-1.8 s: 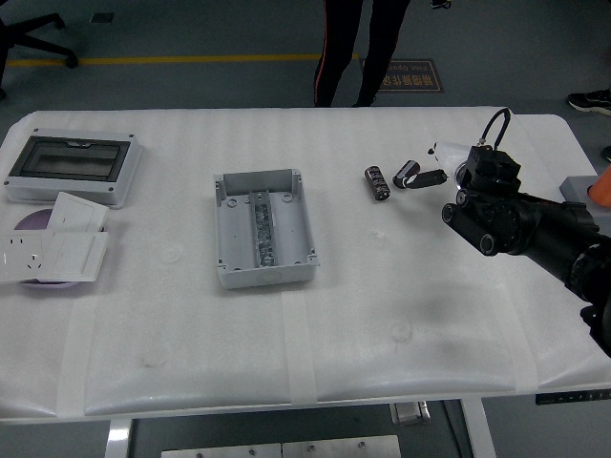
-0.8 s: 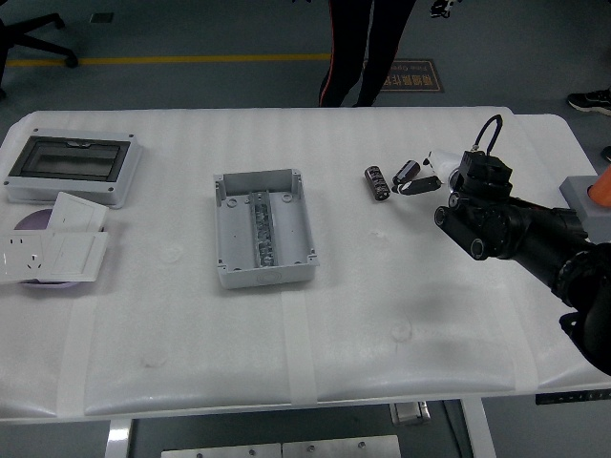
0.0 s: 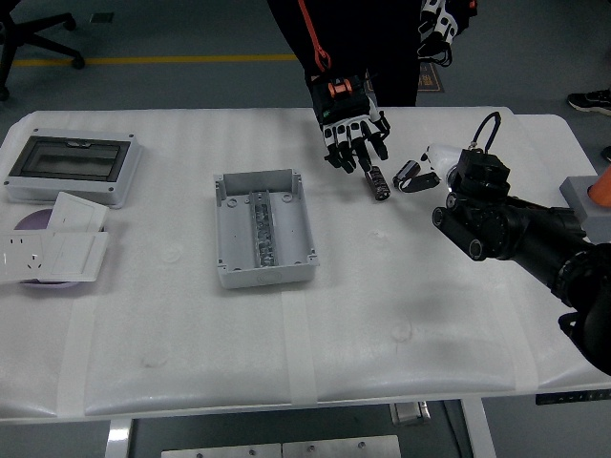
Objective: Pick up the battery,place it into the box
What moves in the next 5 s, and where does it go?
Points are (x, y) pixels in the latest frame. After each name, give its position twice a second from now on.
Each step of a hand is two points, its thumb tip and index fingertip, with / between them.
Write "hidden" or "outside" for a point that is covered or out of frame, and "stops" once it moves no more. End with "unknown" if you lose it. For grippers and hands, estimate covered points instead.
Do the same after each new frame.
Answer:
dark cylindrical battery: (377, 183) (379, 185) hidden (405, 239) (412, 236) (417, 234) stops
dark cylindrical battery: (407, 174) (407, 174) hidden (444, 260) (453, 260) (457, 260) (457, 260) (458, 260) (457, 260) (457, 261) (455, 256)
robot hand: (394, 186)/(420, 159) (456, 180)/(465, 160) (462, 181)/(477, 158) (478, 180)/(502, 150) (481, 194)/(509, 161) (456, 205)/(484, 162) (432, 232)/(452, 173) (437, 276)/(444, 212) (443, 286)/(446, 223) (451, 284)/(449, 229) (457, 275)/(447, 235)
gloved human hand on the left: (385, 157)/(368, 171) (416, 194)/(398, 205) (439, 189)/(422, 204) (358, 108)/(324, 121) (285, 39)/(256, 52) (310, 24)/(296, 38) (347, 14)/(336, 28) (347, 9)/(337, 22) stops
gloved human hand on the right: (420, 53)/(441, 63) (438, 82)/(453, 86) (443, 81)/(457, 85) (441, 83)/(454, 87) (440, 79)/(447, 85) (462, 74)/(471, 80) (474, 64)/(488, 69) (464, 64)/(479, 69) (462, 67)/(478, 74) (464, 66)/(481, 75) (466, 69)/(484, 77)

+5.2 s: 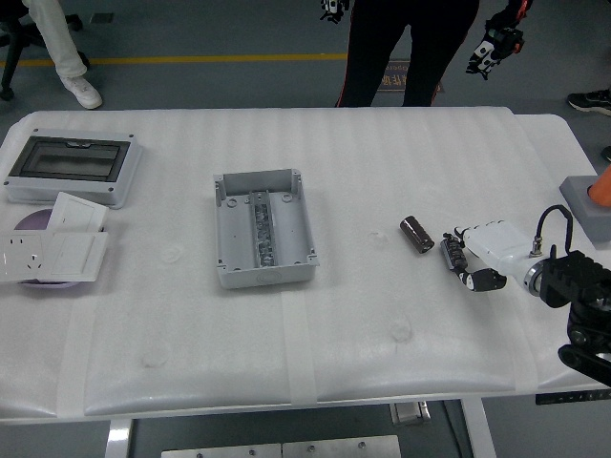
dark cylindrical battery: (453, 253) (434, 199) (315, 182) (272, 236) (265, 251) stops
robot hand: (457, 270)/(444, 235) (439, 218)/(430, 178) (321, 203)/(308, 158) (279, 253)/(266, 199) (299, 224)/(303, 160) (379, 249)/(366, 188) (417, 262)/(396, 205) (423, 243)/(394, 190) (429, 231)/(399, 193) (428, 253)/(408, 210) (412, 258)/(408, 205)
gloved human hand on the right: (467, 71)/(484, 78) (472, 64)/(489, 72) (465, 71)/(482, 79) (459, 70)/(476, 77) (465, 66)/(482, 73) (455, 66)/(471, 73) stops

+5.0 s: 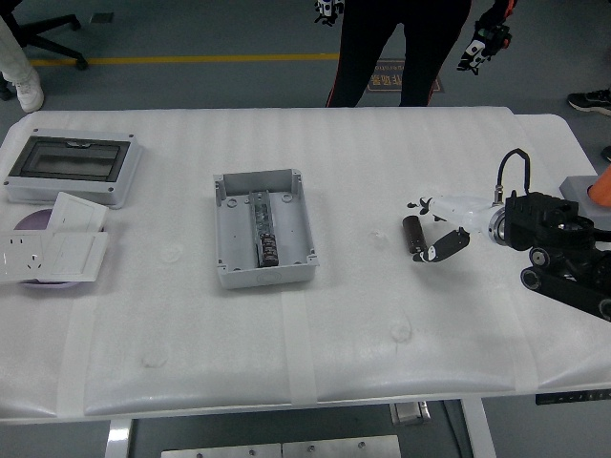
dark cylindrical battery: (414, 234) (414, 234) (414, 234) (409, 225) (367, 191) (277, 196) (272, 229) (277, 244) (280, 260) stops
robot hand: (412, 258)/(408, 205) (411, 261)/(403, 208) (411, 259)/(404, 205) (410, 244)/(404, 205) (370, 214)/(361, 170) (282, 222)/(271, 171) (275, 254)/(263, 202) (275, 249)/(267, 194) (309, 215)/(317, 153) (399, 152)/(426, 98) (487, 111)/(529, 69)
gloved human hand on the left: (342, 12)/(331, 25) (344, 3)/(332, 10) (332, 5)/(320, 13) outside (339, 6)/(331, 16) (329, 15)/(317, 27) (330, 12)/(319, 23) (331, 15)/(319, 25) (332, 15)/(321, 25) (333, 26)/(321, 40) (328, 84)/(302, 119)
gloved human hand on the right: (457, 68)/(475, 73) (451, 69)/(468, 76) (443, 70)/(461, 77) (441, 68)/(459, 76) (447, 70)/(465, 77) (451, 70)/(468, 78) (451, 70)/(468, 77) (450, 71)/(467, 78) (451, 71)/(468, 78) (456, 72)/(473, 77) (460, 71)/(473, 74)

